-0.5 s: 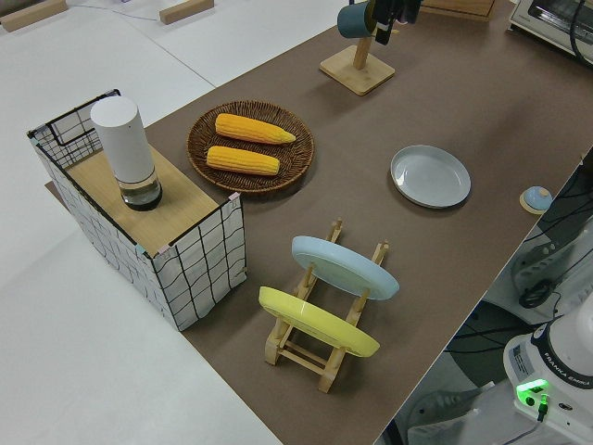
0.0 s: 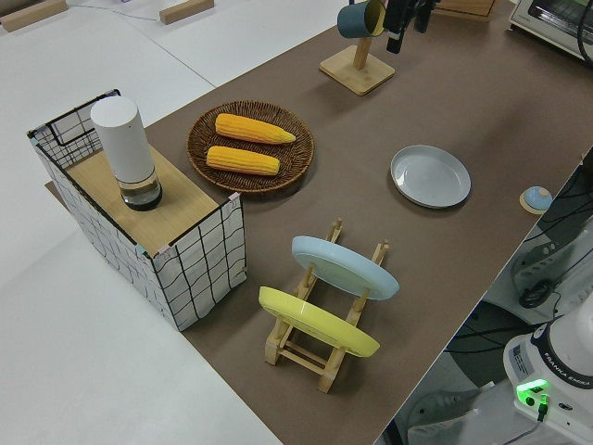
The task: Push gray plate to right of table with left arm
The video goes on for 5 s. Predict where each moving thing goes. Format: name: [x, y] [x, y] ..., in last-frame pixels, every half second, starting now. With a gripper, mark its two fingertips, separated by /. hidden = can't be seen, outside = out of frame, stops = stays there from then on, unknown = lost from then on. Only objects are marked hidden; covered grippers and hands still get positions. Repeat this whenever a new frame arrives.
gray plate: [430, 176] [430, 176] [430, 176] [430, 176] [430, 176] [430, 176] [431, 168] [432, 160] [433, 152] [451, 137] [469, 121]
black robot gripper: [393, 51]/[421, 31] [396, 95]/[421, 73] [398, 140]/[421, 116] [399, 168]/[420, 143] [398, 184]/[418, 160] [397, 201]/[417, 177] [403, 194]/[418, 176] [410, 184]/[420, 173] [417, 175]/[422, 171] [439, 160]/[444, 155] [461, 145]/[466, 140]

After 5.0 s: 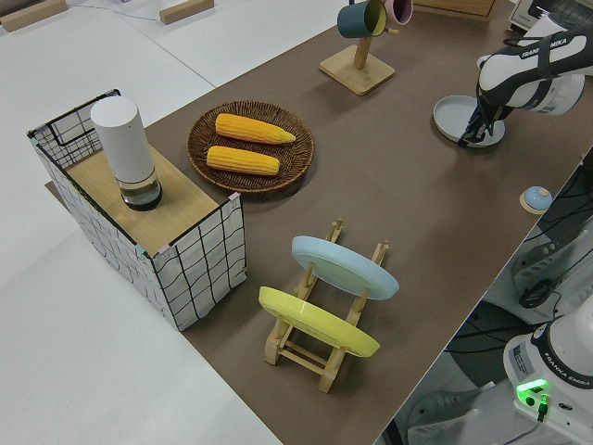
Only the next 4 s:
gray plate: [469, 121] [471, 116] [473, 110] stops
black robot gripper: [461, 145]/[466, 140] [462, 143]/[467, 132] [462, 140]/[468, 124] [457, 130]/[465, 110] [441, 103]/[454, 85] [415, 76]/[434, 58] [401, 62]/[424, 42] [394, 53]/[420, 32] [387, 44]/[416, 22]

